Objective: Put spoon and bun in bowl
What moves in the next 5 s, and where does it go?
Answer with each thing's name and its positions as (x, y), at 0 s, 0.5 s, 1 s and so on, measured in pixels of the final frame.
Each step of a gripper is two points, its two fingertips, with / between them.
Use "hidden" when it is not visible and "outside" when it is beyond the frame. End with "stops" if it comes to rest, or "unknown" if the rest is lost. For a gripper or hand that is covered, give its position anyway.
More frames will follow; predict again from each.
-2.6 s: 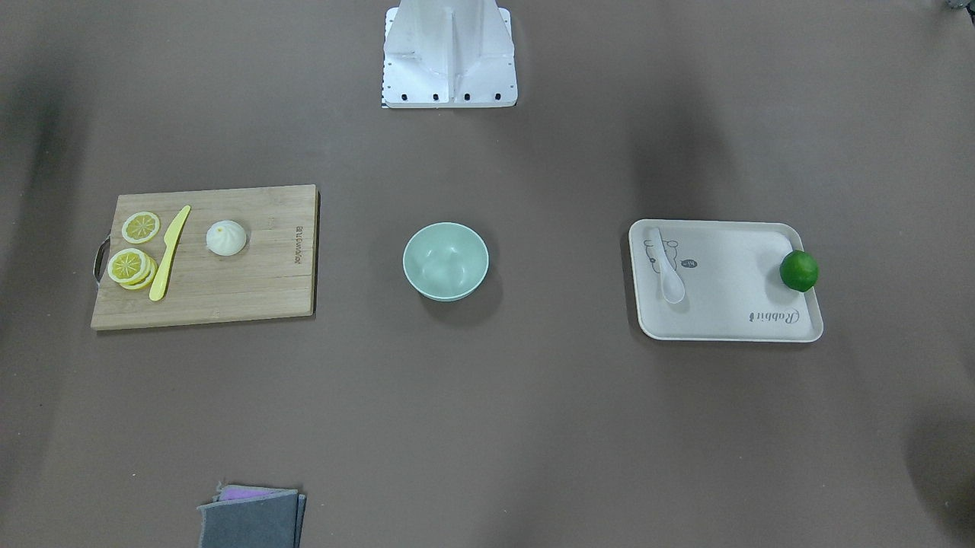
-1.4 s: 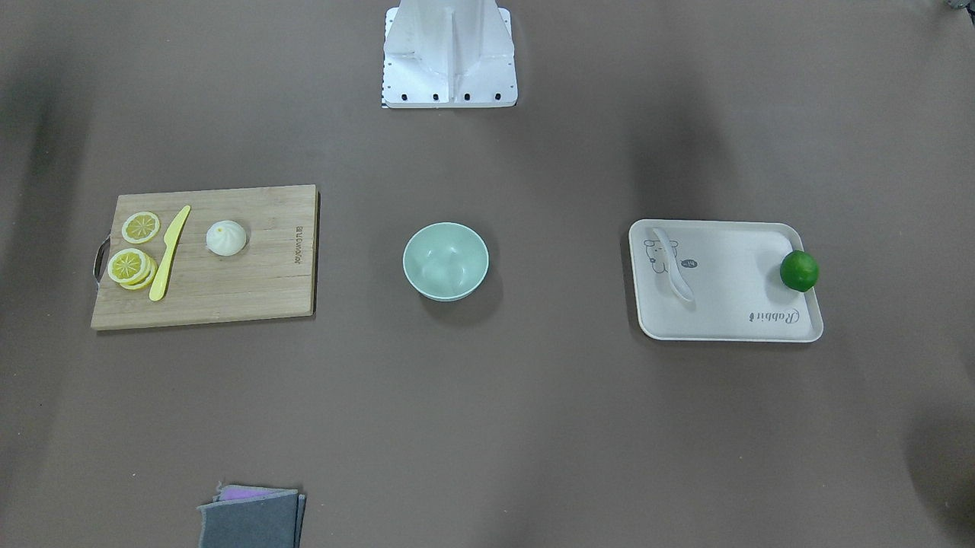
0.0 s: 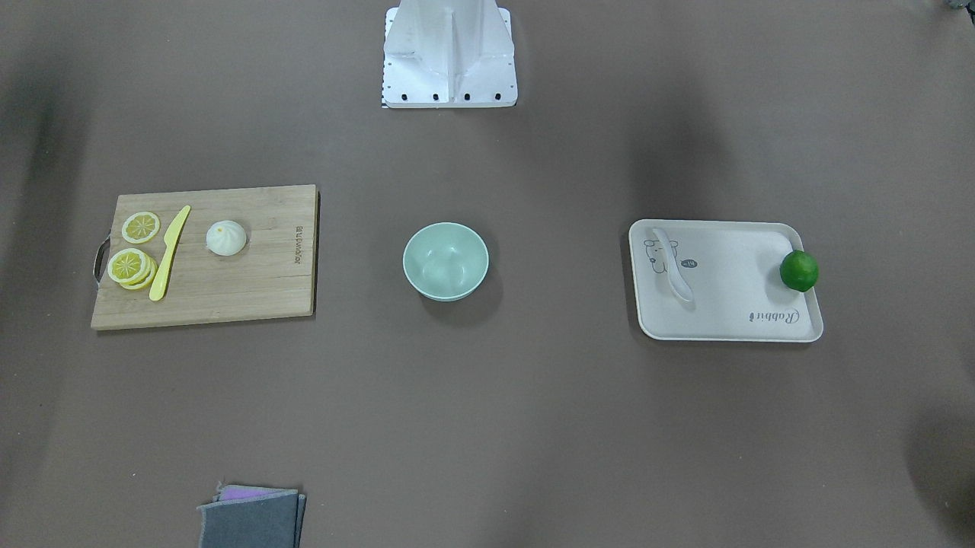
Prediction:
robot's left gripper: outside outside (948, 208)/(887, 191) (818, 244)/(761, 241) (724, 265)/(671, 268) (707, 270)/(655, 273) (688, 260)/(638, 261) (680, 261)/(649, 262) (680, 261)/(654, 262) (676, 261)/(655, 261) (670, 261)/(658, 261)
robot's right gripper: outside outside outside outside outside outside (18, 241)/outside (58, 243)/outside (83, 242)/(21, 249) (99, 242)/(38, 249) (106, 241)/(45, 248)

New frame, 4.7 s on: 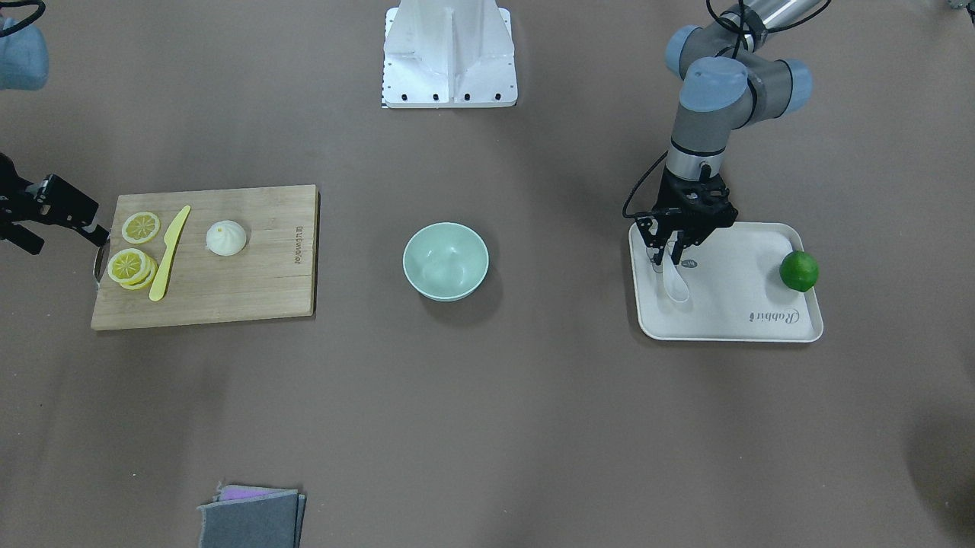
white ceramic spoon: (670, 268) (660, 263) (636, 260) (585, 259) (567, 263) (555, 265) (544, 262) (513, 247) (486, 238) (469, 245) (452, 253)
white steamed bun: (226, 237) (226, 237) (226, 237) (226, 237) (226, 237) (228, 238) (234, 241) (244, 250) (266, 255) (317, 251) (369, 247)
robot's left gripper: (675, 261)/(657, 262) (662, 254)/(653, 254) (634, 248)/(624, 247) (583, 245)/(572, 245) (561, 249)/(550, 249) (558, 251)/(548, 250) (550, 251)/(539, 250) (509, 234)/(499, 233) (473, 223)/(462, 222) (476, 229)/(447, 225) (546, 241)/(488, 232)
robot's right gripper: (103, 241)/(42, 249) (109, 241)/(48, 249) (176, 240)/(115, 245) (236, 233)/(179, 239) (236, 236)/(182, 239) (241, 236)/(201, 238) (242, 239)/(225, 241) (256, 250)/(242, 252) (266, 256)/(258, 257) (288, 251)/(280, 253) (366, 244)/(358, 246)

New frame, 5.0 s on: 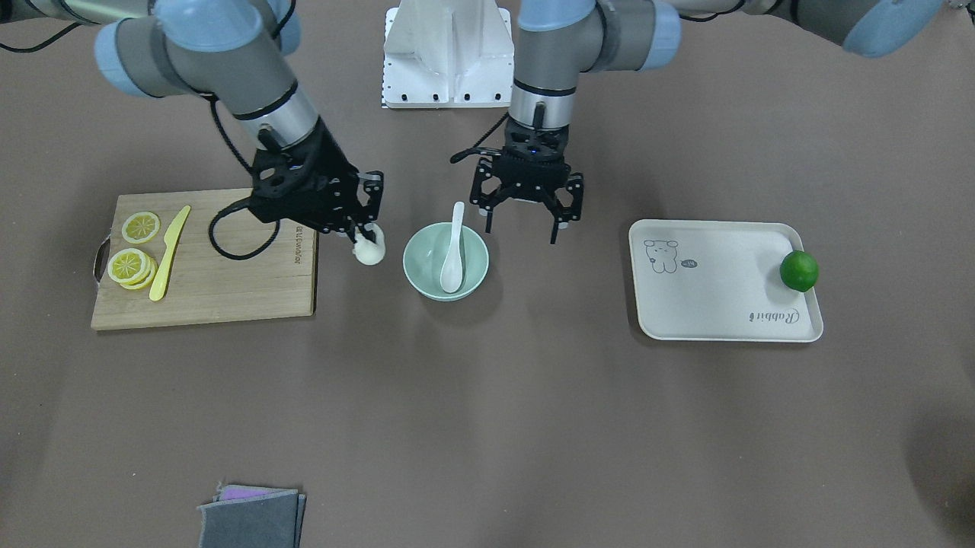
white steamed bun: (369, 247) (408, 248) (448, 250) (440, 256) (433, 261) (427, 266) stops
robot's left gripper: (546, 241)/(488, 232) (702, 278)/(636, 263) (743, 294)/(676, 278) (752, 303)/(684, 287) (792, 314)/(719, 301) (918, 310)/(841, 308) outside outside outside stops
robot's right gripper: (366, 244)/(358, 246) (445, 256)/(436, 258) (455, 252)/(441, 255) (451, 244)/(400, 255) (350, 275)/(289, 293) (68, 303)/outside outside outside outside stops

